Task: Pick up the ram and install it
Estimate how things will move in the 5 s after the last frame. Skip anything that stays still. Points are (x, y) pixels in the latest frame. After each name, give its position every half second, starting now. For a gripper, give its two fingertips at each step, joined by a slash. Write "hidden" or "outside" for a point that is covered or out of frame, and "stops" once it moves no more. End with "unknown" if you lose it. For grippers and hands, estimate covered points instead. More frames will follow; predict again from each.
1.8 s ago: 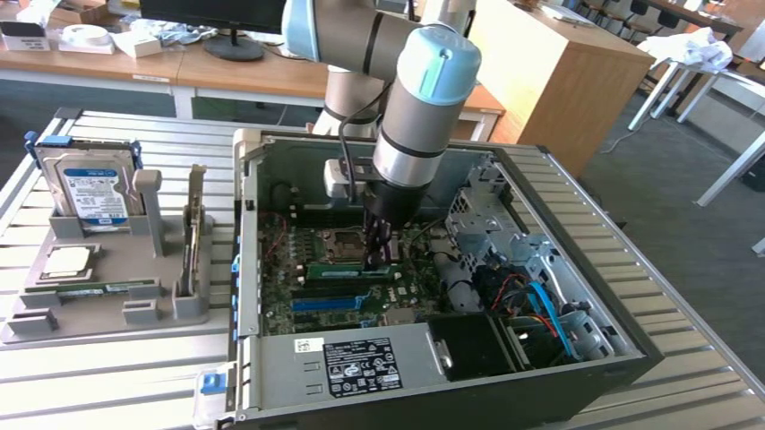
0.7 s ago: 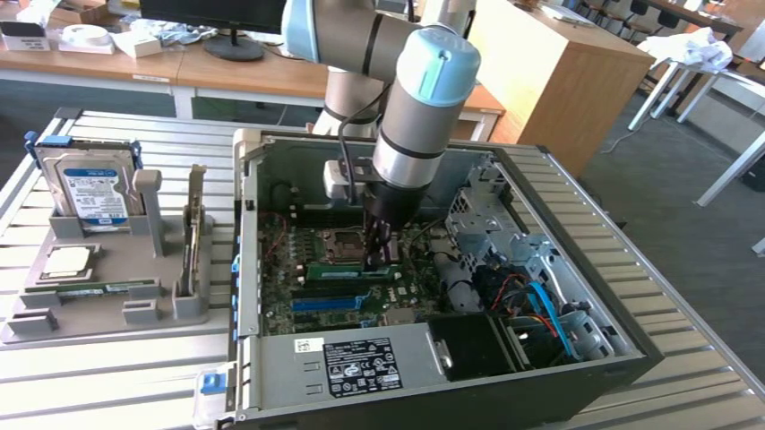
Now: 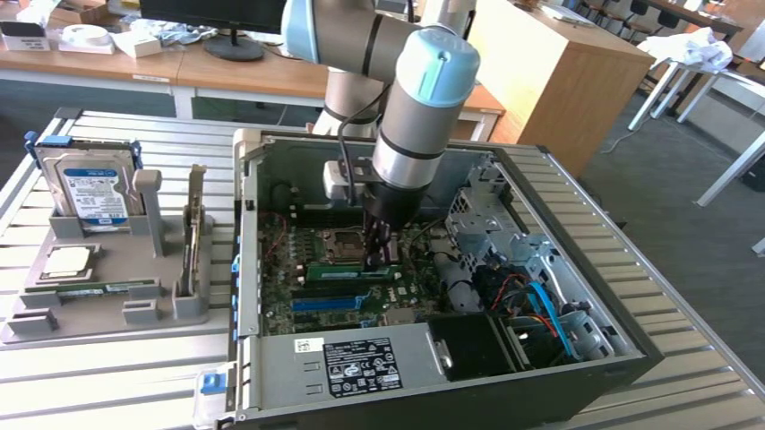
gripper: (369, 268)/(369, 269) (368, 268)/(368, 269) (368, 268)/(368, 269) (368, 268)/(369, 269) (367, 263)/(370, 274) (367, 263)/(370, 274) (368, 260)/(371, 272) (370, 253)/(373, 264) (372, 244)/(376, 256) (375, 234)/(379, 245) (378, 224)/(382, 235)

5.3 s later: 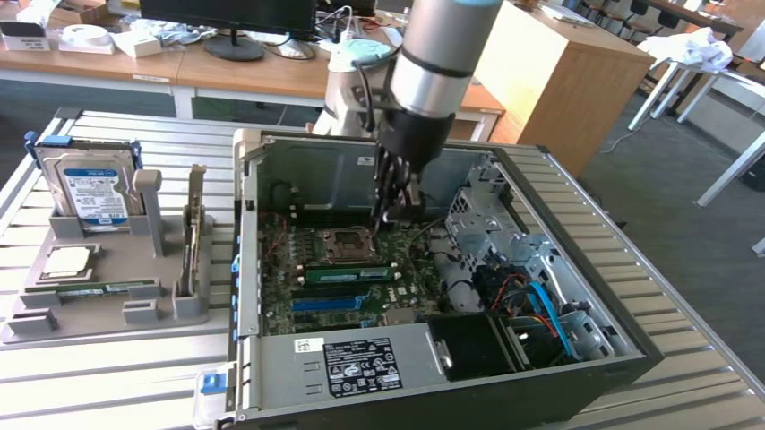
gripper: (380, 218)/(383, 230) (382, 211)/(386, 222) (384, 204)/(388, 216) (385, 200)/(389, 212) (385, 200)/(389, 212) (385, 200)/(389, 212) (385, 201)/(389, 211) stops

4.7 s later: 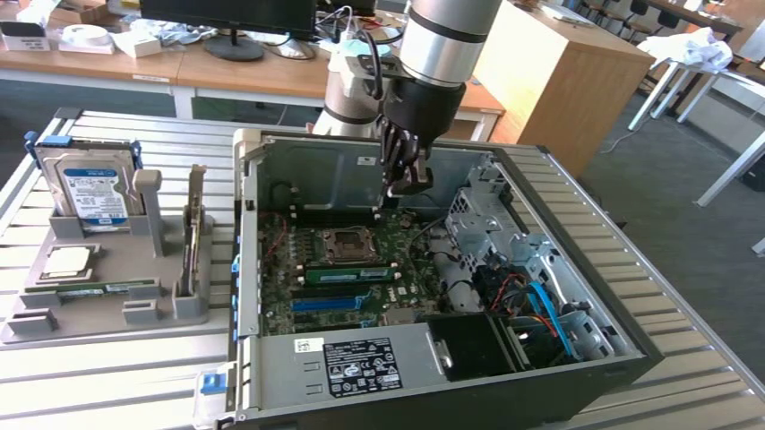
gripper: (387, 206)/(387, 206) (390, 206)/(390, 206) (394, 206)/(394, 206) (399, 206)/(399, 206) (403, 205)/(403, 206) stops

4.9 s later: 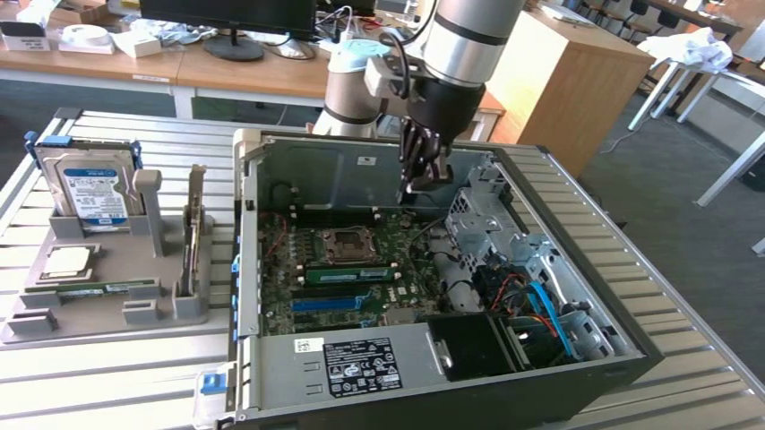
gripper: (405, 202)/(405, 202) (404, 203)/(404, 203) (404, 205)/(404, 205) (403, 207)/(403, 207) (402, 209)/(402, 209) (402, 211)/(402, 211) (401, 213)/(401, 213) (400, 215)/(400, 215) (400, 216)/(400, 216) stops

